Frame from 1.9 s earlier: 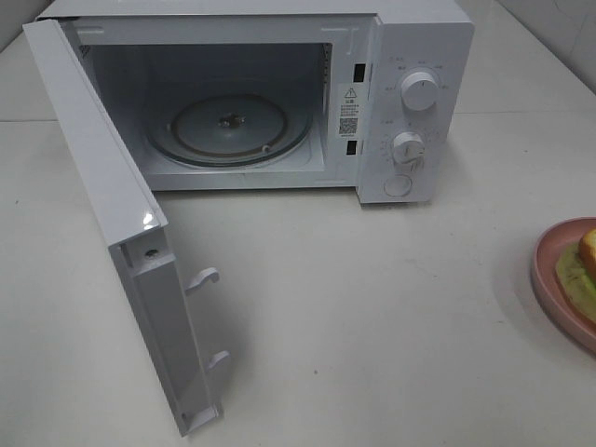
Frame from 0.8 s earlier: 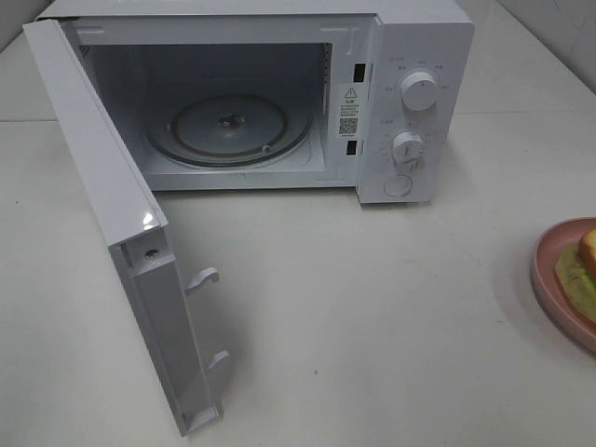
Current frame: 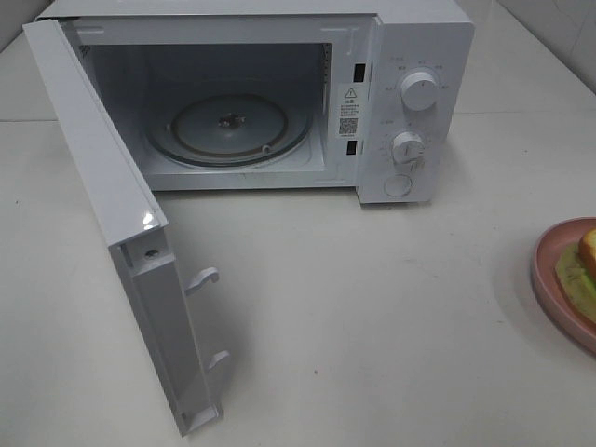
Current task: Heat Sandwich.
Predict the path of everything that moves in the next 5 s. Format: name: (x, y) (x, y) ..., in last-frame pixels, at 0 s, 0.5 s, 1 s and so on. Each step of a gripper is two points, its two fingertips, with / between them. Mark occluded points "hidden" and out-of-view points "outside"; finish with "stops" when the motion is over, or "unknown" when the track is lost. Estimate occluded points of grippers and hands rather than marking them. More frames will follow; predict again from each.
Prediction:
white microwave door: (117, 210) (117, 210) (117, 210) (117, 210) (117, 210) (117, 210) (117, 210) (117, 210) (144, 188) (178, 161) (212, 133)
black robot gripper: outside outside outside outside outside outside outside (64, 179)/(73, 229) (120, 162)/(133, 210) (189, 140)/(209, 187) (259, 119)/(285, 164)

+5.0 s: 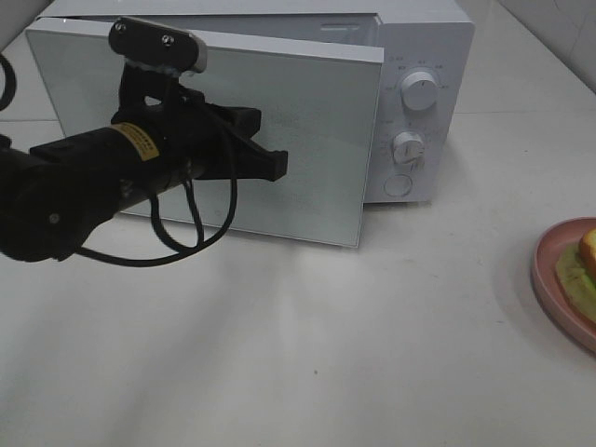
white microwave door: (212, 133) (213, 123) (213, 117) stops
black robot gripper: (259, 119)/(285, 164) (300, 102)/(336, 137) (322, 103)/(359, 136) (326, 106)/(361, 136) (323, 115)/(357, 143) (322, 105)/(359, 133) (329, 119)/(368, 156) (287, 158)/(323, 202) (167, 160)/(194, 200) (48, 162)/(65, 197) outside

